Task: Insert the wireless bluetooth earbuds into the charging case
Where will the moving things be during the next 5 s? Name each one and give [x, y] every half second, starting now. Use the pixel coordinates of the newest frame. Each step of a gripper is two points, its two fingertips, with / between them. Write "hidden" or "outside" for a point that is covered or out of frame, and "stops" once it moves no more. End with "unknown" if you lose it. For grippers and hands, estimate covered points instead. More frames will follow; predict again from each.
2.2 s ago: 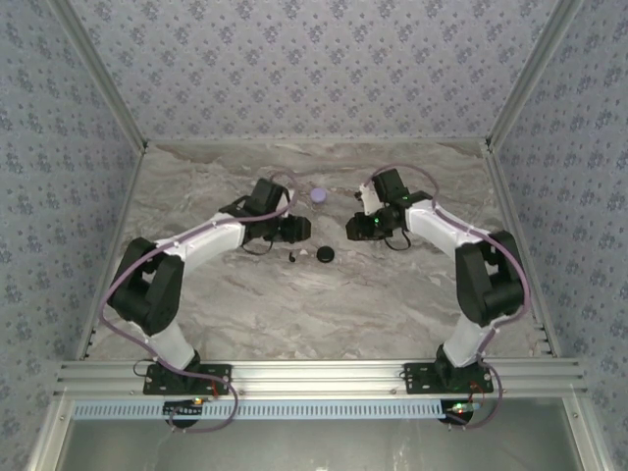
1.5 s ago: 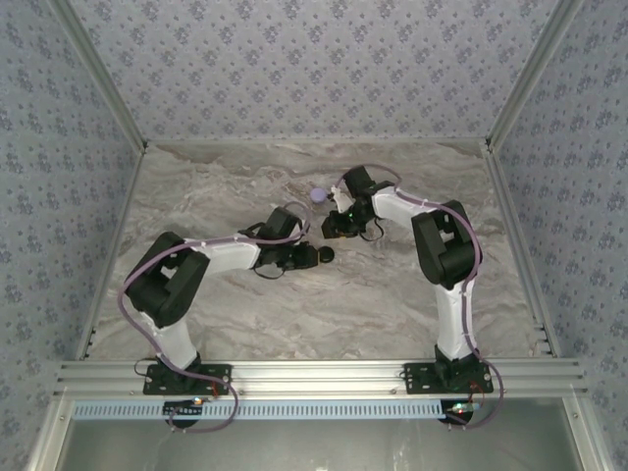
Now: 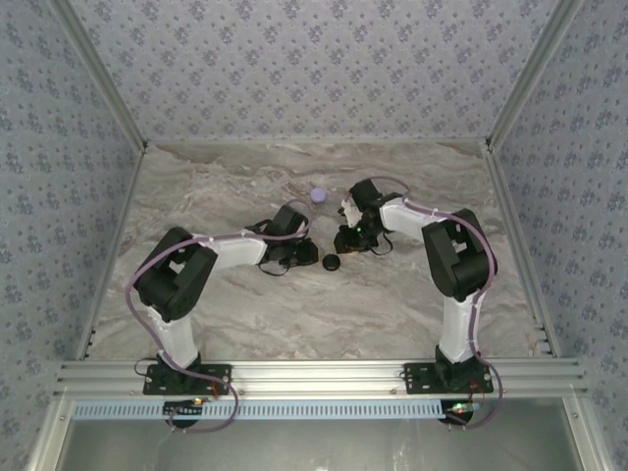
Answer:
black round charging case: [331, 262] [331, 262] [331, 262] [330, 262] [330, 262] [330, 262] [327, 257] [325, 251] [323, 242] [322, 226] [322, 218]
robot's left gripper: [310, 259]/[315, 258] [312, 256]/[323, 254] [313, 263]/[325, 260] [317, 263]/[328, 260] [322, 261]/[331, 257] [323, 260]/[329, 256] [325, 260]/[332, 256] [328, 260]/[332, 257] [317, 229]/[320, 228] [321, 214]/[323, 215] [322, 214]/[324, 216]
robot's right gripper: [338, 251]/[346, 251] [340, 254]/[347, 254] [338, 256]/[344, 257] [337, 258]/[343, 259] [335, 259]/[341, 260] [335, 258]/[341, 260] [336, 257]/[341, 259] [340, 256]/[347, 258] [352, 230]/[360, 231] [345, 217]/[350, 213] [335, 218]/[338, 211]

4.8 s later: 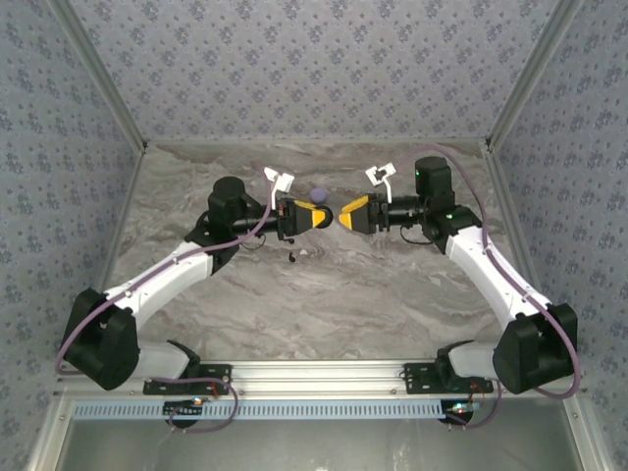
black round charging case: [322, 217] [323, 219] [324, 219] [325, 218] [325, 218] [325, 218] [326, 218] [326, 218] [327, 219] [326, 224] [324, 234]
robot's left gripper: [321, 213]/[323, 215] [324, 215]/[325, 217] [325, 215]/[327, 218] [324, 214]/[328, 221] [323, 216]/[328, 223] [325, 218]/[329, 224] [328, 221]/[331, 225] [328, 220]/[331, 224] [328, 220]/[331, 224] [326, 220]/[328, 222] [325, 232]/[326, 237]
robot's right gripper: [340, 218]/[343, 212] [331, 220]/[333, 214] [329, 219]/[330, 216] [331, 218]/[332, 216] [332, 217]/[333, 214] [332, 217]/[333, 214] [332, 216]/[333, 213] [332, 216]/[334, 213] [332, 218]/[333, 215] [334, 221]/[340, 213] [336, 235]/[344, 221]

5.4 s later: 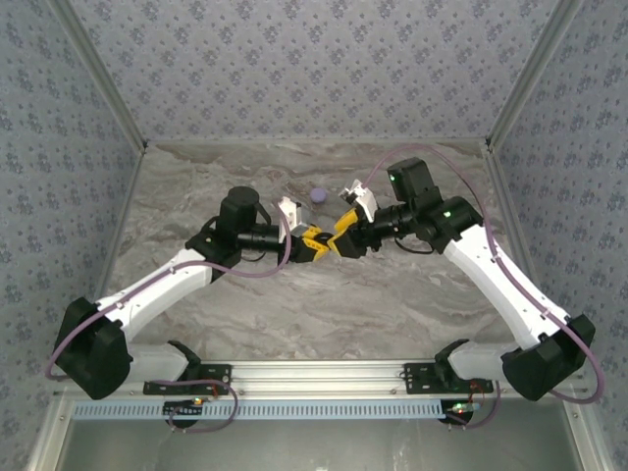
black round charging case: [323, 241] [324, 237] [326, 231] [327, 231] [328, 230] [321, 230] [312, 231] [304, 231] [292, 236] stops
robot's left gripper: [326, 242]/[327, 248] [328, 240]/[329, 246] [330, 232]/[331, 241] [331, 231]/[332, 240] [331, 233]/[332, 237] [331, 235]/[332, 240] [329, 239]/[331, 244] [307, 238]/[309, 242] [291, 242]/[294, 246] stops
robot's right gripper: [329, 244]/[336, 230] [327, 243]/[331, 234] [330, 234]/[332, 229] [330, 232]/[333, 228] [331, 234]/[336, 225] [336, 225]/[345, 215] [346, 213]/[358, 205] [338, 222]/[351, 219] [301, 231]/[311, 229] [289, 236]/[300, 234] [287, 242]/[298, 240]

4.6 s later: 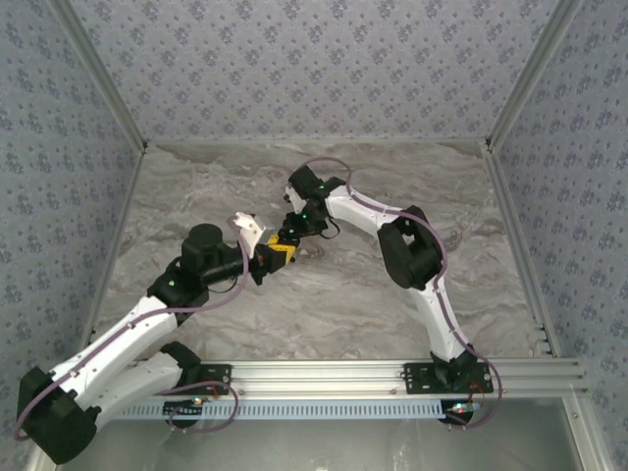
robot's right gripper: [289, 237]/[300, 235] [287, 242]/[297, 239] [292, 240]/[297, 239] [321, 247]/[325, 245] [331, 252]/[339, 248] [330, 253]/[339, 248] [335, 255]/[337, 254] [335, 251]/[337, 250] [332, 247]/[335, 246] [330, 242]/[336, 240] [320, 239]/[331, 235]

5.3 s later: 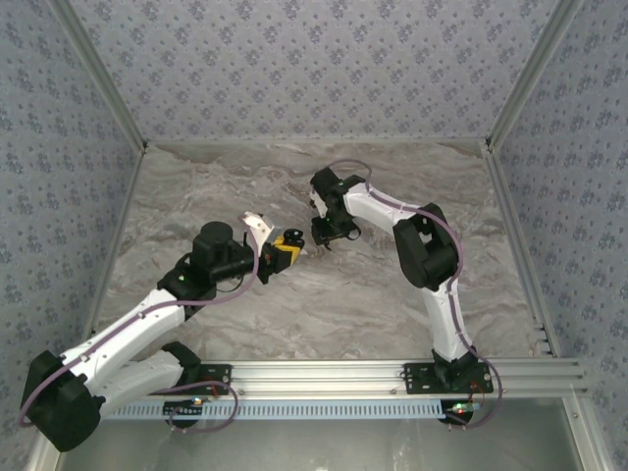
black round charging case: [293, 239] [293, 239] [293, 239] [292, 239] [292, 239] [293, 240] [297, 239] [301, 236] [305, 233] [310, 229] [315, 221]
black earbud: [327, 245] [327, 245] [327, 245] [327, 245] [327, 246] [334, 246] [341, 242] hidden hidden hidden hidden
robot's left gripper: [293, 246]/[296, 249] [293, 245]/[296, 249] [292, 245]/[296, 249] [292, 245]/[295, 249] [292, 245]/[295, 248] [292, 245]/[295, 249] [297, 243]/[300, 246] [302, 244]/[306, 246] [305, 240]/[309, 243] [311, 233]/[315, 236] [318, 225]/[321, 229]
robot's right gripper: [321, 242]/[332, 238] [320, 244]/[331, 240] [321, 243]/[330, 240] [322, 244]/[330, 241] [324, 243]/[330, 241] [328, 242]/[333, 240] [341, 239]/[346, 239] [343, 225]/[348, 226] [344, 210]/[349, 211] [333, 200]/[338, 199] [323, 201]/[328, 200]

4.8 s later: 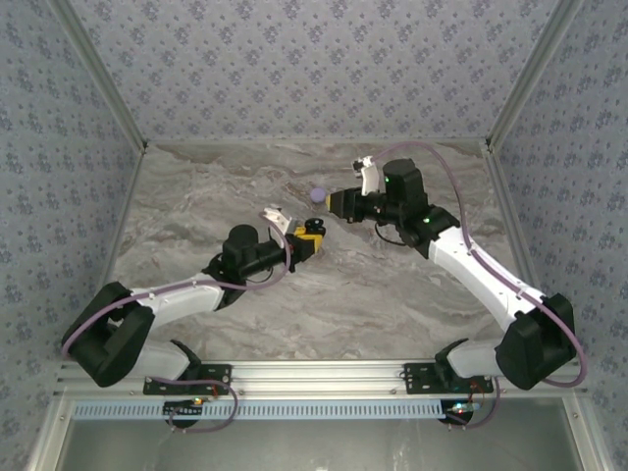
black round charging case: [314, 229] [316, 217] stops
robot's left gripper: [315, 233]/[319, 237] [320, 222]/[323, 225] [321, 220]/[324, 224] [321, 220]/[324, 223] [319, 218]/[323, 222] [319, 218]/[323, 221] [320, 219]/[324, 222] [320, 216]/[324, 218] [320, 216]/[323, 218] [319, 218]/[323, 221] [319, 222]/[322, 225]
robot's right gripper: [327, 199]/[332, 198] [320, 203]/[325, 202] [317, 205]/[322, 203] [316, 205]/[321, 203] [315, 206]/[320, 204] [315, 205]/[320, 203] [315, 200]/[320, 198] [314, 201]/[319, 199] [315, 204]/[321, 202] [313, 212]/[324, 207] [321, 210]/[331, 204]

